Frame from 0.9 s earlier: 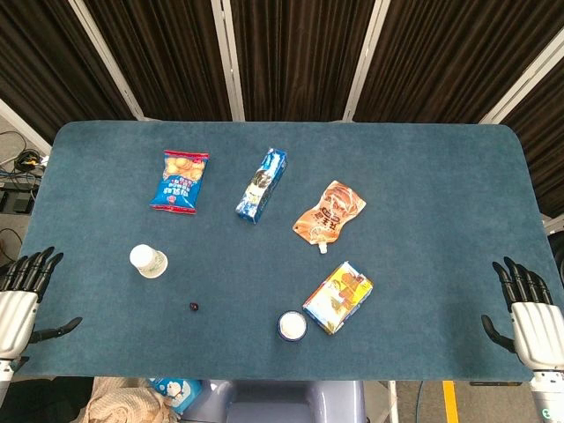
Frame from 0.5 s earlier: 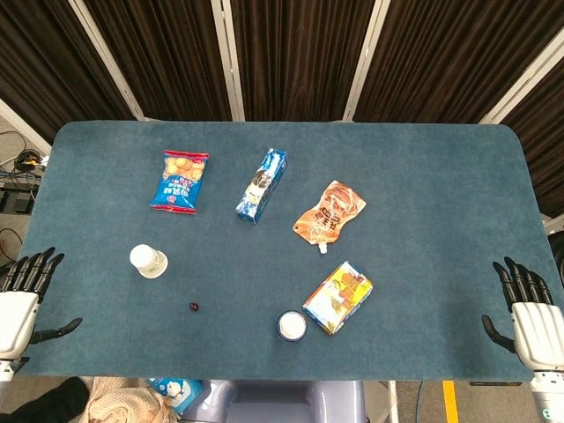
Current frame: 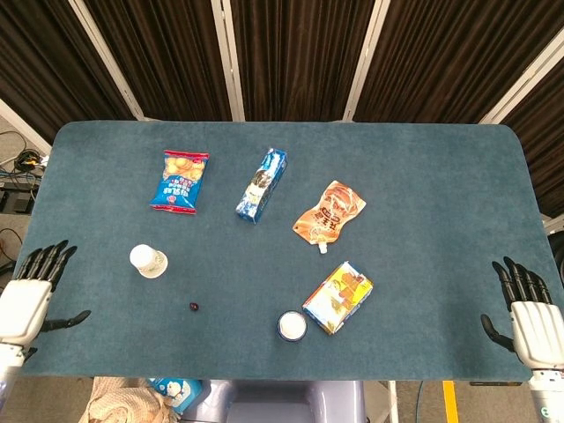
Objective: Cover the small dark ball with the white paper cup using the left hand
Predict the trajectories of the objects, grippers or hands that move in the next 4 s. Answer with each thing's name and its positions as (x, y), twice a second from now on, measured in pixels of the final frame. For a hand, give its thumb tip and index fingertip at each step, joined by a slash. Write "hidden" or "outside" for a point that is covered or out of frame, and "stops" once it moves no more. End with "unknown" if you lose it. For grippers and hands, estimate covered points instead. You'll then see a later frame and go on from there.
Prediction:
white paper cup: (149, 262) (149, 262) (149, 262) (148, 266) (153, 267) (192, 299) (197, 308) (191, 303) (191, 305)
left robot hand: (90, 312)/(77, 247) (117, 283)/(114, 223) (139, 275)/(138, 229) (150, 274)/(147, 243) (156, 275)/(153, 248) (191, 308)/(196, 276) (196, 317)/(202, 286) (189, 312)/(196, 278) (188, 320)/(196, 261)

